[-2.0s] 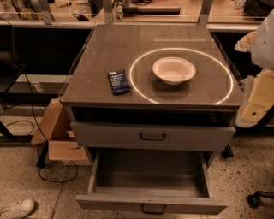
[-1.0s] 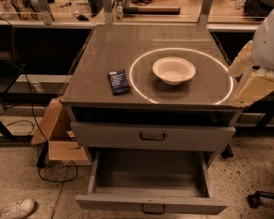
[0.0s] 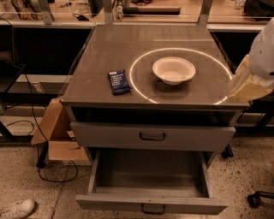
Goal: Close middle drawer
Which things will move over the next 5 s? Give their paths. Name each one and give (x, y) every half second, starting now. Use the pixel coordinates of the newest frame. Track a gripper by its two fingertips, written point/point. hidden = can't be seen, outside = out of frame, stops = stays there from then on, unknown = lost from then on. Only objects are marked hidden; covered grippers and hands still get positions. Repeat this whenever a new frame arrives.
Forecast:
robot gripper: (228, 97)/(228, 89) (224, 119)/(224, 113) (220, 142)/(221, 136) (219, 155)/(221, 149) (220, 163)/(221, 157) (219, 179)/(220, 172) (212, 199)/(214, 193) (208, 208)/(210, 201) (207, 213)/(208, 207) (204, 217)/(206, 214) (198, 217)/(200, 217)

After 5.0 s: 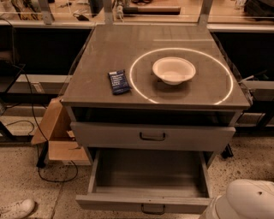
robot gripper: (198, 217)/(200, 217) (193, 217)/(196, 217) (193, 217)/(196, 217) (189, 217)/(192, 217) (184, 217)/(188, 217) (184, 217)/(188, 217) (183, 217)/(188, 216) (182, 217)/(191, 212) (181, 217)/(194, 208) (180, 217)/(194, 208) (182, 217)/(187, 216)

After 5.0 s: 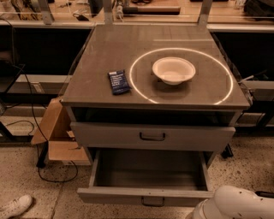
gray drawer with black handle: (151, 177) (151, 177) (151, 177) (151, 177) (151, 176) (151, 176) (151, 170) stops
robot gripper: (182, 217)/(187, 216) (179, 217)/(182, 214) (174, 215)/(177, 210) (170, 213)/(174, 206) (168, 215)/(176, 203) (167, 217)/(177, 200) (167, 217)/(186, 189) (168, 217)/(184, 192) (169, 212)/(177, 199) (168, 207)/(172, 201) (166, 200)/(168, 196)

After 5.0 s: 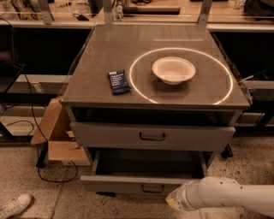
robot gripper: (166, 200)/(168, 196) (164, 198)/(167, 195) (163, 197)/(165, 194) (162, 196)/(164, 193) (163, 196)/(165, 192) (164, 196)/(166, 192) (164, 196)/(167, 192) (159, 203)/(174, 186) (155, 213)/(185, 178) (158, 204)/(177, 183) (163, 197)/(170, 189)

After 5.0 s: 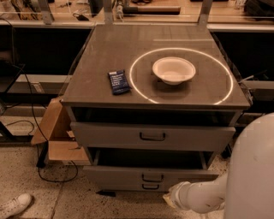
gray drawer with black handle: (150, 165) (150, 165) (150, 164) (150, 163) (150, 163) (150, 162) (150, 159) stops
robot gripper: (163, 197)/(170, 189) (162, 194)/(166, 189) (160, 188)/(162, 185) (157, 184)/(160, 181) (157, 184)/(159, 181) (152, 189)/(166, 176) (146, 198)/(177, 168) (147, 196)/(175, 169) (151, 189)/(168, 173) (155, 182)/(161, 176) (155, 177)/(157, 175)

